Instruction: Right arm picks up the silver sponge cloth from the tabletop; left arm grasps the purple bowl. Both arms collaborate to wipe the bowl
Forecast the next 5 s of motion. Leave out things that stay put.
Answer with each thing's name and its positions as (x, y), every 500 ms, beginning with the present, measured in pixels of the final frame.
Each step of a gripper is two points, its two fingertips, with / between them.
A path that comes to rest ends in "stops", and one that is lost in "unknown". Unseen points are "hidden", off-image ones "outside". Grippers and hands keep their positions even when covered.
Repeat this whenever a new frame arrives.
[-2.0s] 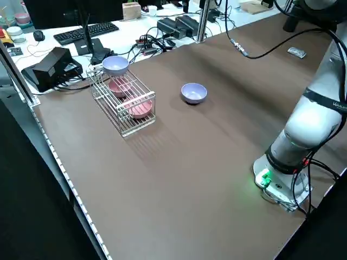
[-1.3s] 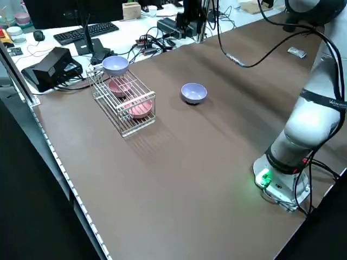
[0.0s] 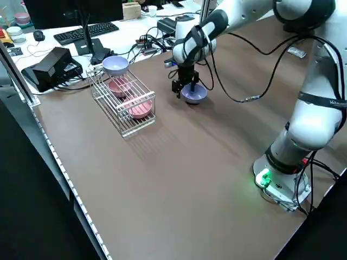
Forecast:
purple bowl: (194, 93) (194, 94) (194, 94) (197, 92) (208, 85) (228, 73) (248, 60) (257, 57) (259, 60) (261, 64) (261, 64)
silver sponge cloth: (297, 53) (297, 53) (297, 53) (297, 52) (298, 52) hidden hidden hidden hidden (272, 52) (268, 58)
left gripper: (178, 98)/(193, 91) (181, 99)/(191, 94) (184, 100)/(189, 96) (188, 97)/(191, 95) (199, 90)/(202, 88) (219, 78)/(222, 76) (240, 66)/(242, 64) (249, 63)/(252, 61) (251, 66)/(254, 64) (254, 69)/(256, 67) (254, 70)/(256, 67)
right gripper: (293, 42)/(306, 47) (293, 46)/(304, 50) (293, 49)/(302, 52) (295, 51)/(300, 53) (295, 49)/(299, 51) (294, 45)/(297, 47) (292, 41)/(295, 42) (286, 42)/(290, 43) (278, 46)/(281, 47) (271, 50)/(273, 52) (266, 56)/(269, 58)

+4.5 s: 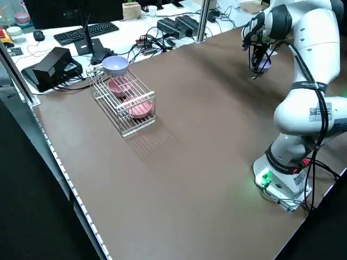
purple bowl: (261, 64) (261, 64) (261, 64) (261, 64) (261, 64) (261, 64) (260, 64) (260, 64) (257, 63) (242, 63) (228, 63)
silver sponge cloth: (272, 52) (268, 58) (265, 64) (264, 64) (264, 64) (264, 64) (264, 64) (267, 61) (271, 58) hidden hidden
left gripper: (254, 69)/(256, 67) (254, 70)/(256, 67) (254, 70)/(256, 68) (254, 70)/(256, 68) (254, 70)/(256, 68) (254, 70)/(256, 68) (253, 69)/(256, 67) (253, 69)/(256, 67) (249, 69)/(252, 67) (235, 68)/(238, 66) (221, 68)/(223, 65)
right gripper: (270, 50)/(273, 52) (266, 57)/(269, 58) (263, 62)/(266, 64) (263, 63)/(266, 64) (263, 63)/(266, 64) (262, 63)/(266, 64) (262, 63)/(265, 64) (265, 60)/(269, 61) (271, 55)/(274, 57) (280, 49)/(283, 51) (288, 43)/(292, 45)

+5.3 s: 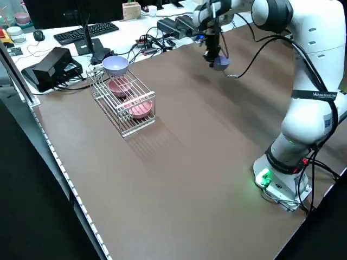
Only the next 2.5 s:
purple bowl: (219, 63) (204, 74) (190, 85) stops
left gripper: (211, 67)/(214, 65) (195, 79)/(198, 77) (180, 88)/(184, 85) (175, 75)/(184, 70) (171, 59)/(185, 53) (175, 25)/(191, 21)
right gripper: (294, 39)/(298, 41) (290, 40)/(294, 42) (286, 41)/(290, 43) (284, 36)/(294, 39) (282, 31)/(297, 36) outside

